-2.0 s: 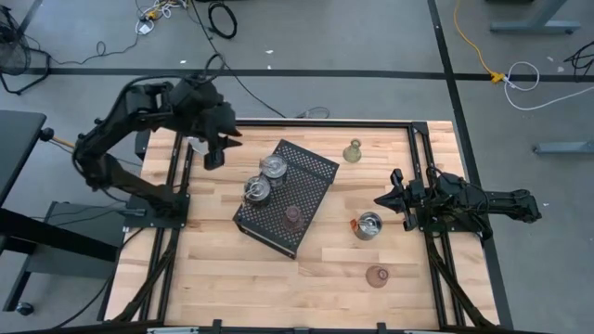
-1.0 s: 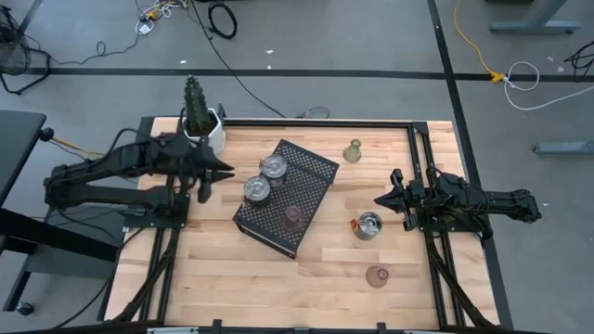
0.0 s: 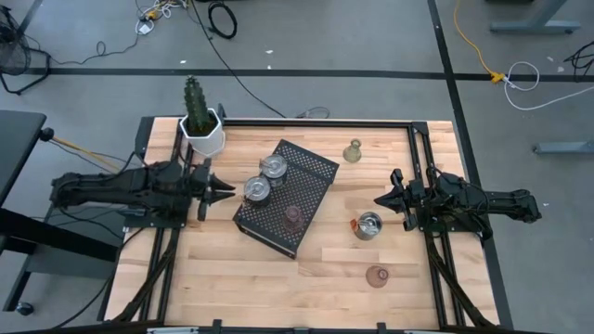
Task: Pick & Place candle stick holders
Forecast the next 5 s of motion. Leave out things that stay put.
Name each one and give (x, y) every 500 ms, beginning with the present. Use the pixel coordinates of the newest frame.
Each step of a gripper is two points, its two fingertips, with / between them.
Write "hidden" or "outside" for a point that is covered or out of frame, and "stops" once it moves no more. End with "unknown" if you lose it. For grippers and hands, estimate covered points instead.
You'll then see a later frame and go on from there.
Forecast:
robot's left gripper: (236, 189)/(236, 193) (236, 189)/(235, 193) (237, 192)/(237, 192) (235, 193)/(235, 193) (233, 198)/(233, 198) (234, 196)/(234, 197) (235, 189)/(235, 191) (234, 185)/(235, 187) (234, 185)/(234, 187) (235, 197)/(235, 199) (234, 202)/(234, 204)

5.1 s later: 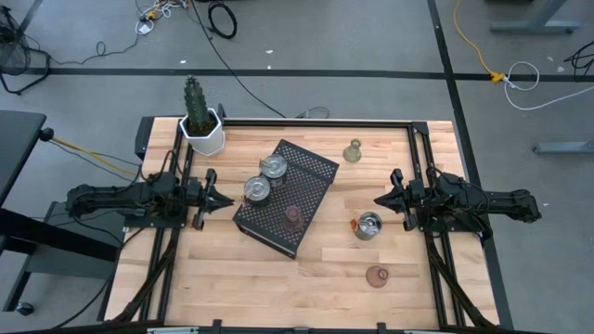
robot's right gripper: (375, 201)/(375, 200) (375, 201)/(374, 200) (375, 201)/(374, 200) (375, 201)/(375, 200) (375, 197)/(375, 196) (381, 186)/(381, 186) (393, 170)/(393, 170) (399, 157)/(399, 157) (409, 140)/(409, 140) (402, 136)/(402, 136) (376, 153)/(376, 153)

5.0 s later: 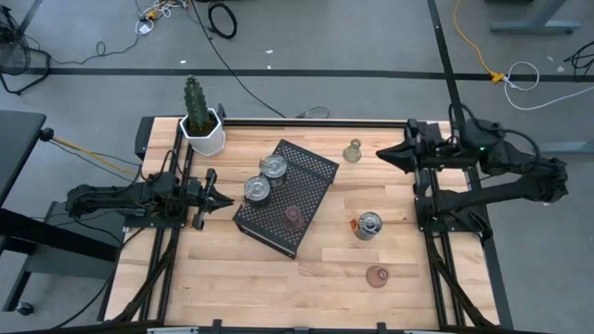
robot's right gripper: (376, 153)/(376, 153) (360, 170)/(360, 170) (353, 185)/(353, 185) (356, 198)/(356, 193) (365, 211)/(364, 199) (372, 221)/(370, 203) (374, 228)/(372, 207) (373, 229)/(371, 206) (371, 230)/(371, 206) (375, 233)/(370, 207) (372, 235)/(365, 210)

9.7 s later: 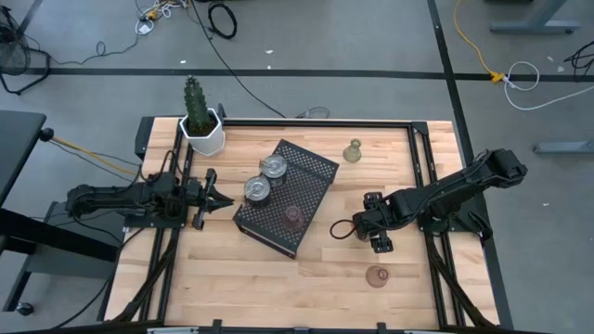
glass jar candle holder with orange tag: (368, 225) (368, 225) (367, 226) (366, 226) (366, 225) (363, 217) (360, 209) (360, 205) (361, 203) (357, 198) (348, 186)
robot's right gripper: (369, 240)/(365, 215) (369, 240)/(364, 215) (368, 239)/(364, 216) (368, 240)/(364, 218) (368, 238)/(365, 216) (365, 226)/(364, 203) (363, 218)/(363, 194) (364, 213)/(365, 189) (365, 211)/(366, 187) (361, 209)/(363, 185) (349, 194)/(353, 170)

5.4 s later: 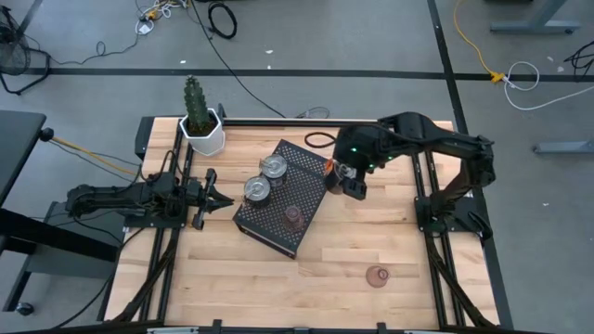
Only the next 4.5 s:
glass jar candle holder with orange tag: (340, 177) (333, 173) (328, 167) (323, 167) (318, 168) stops
robot's right gripper: (339, 185)/(344, 161) (332, 179)/(338, 156) (328, 175)/(332, 152) (320, 177)/(318, 153) stops

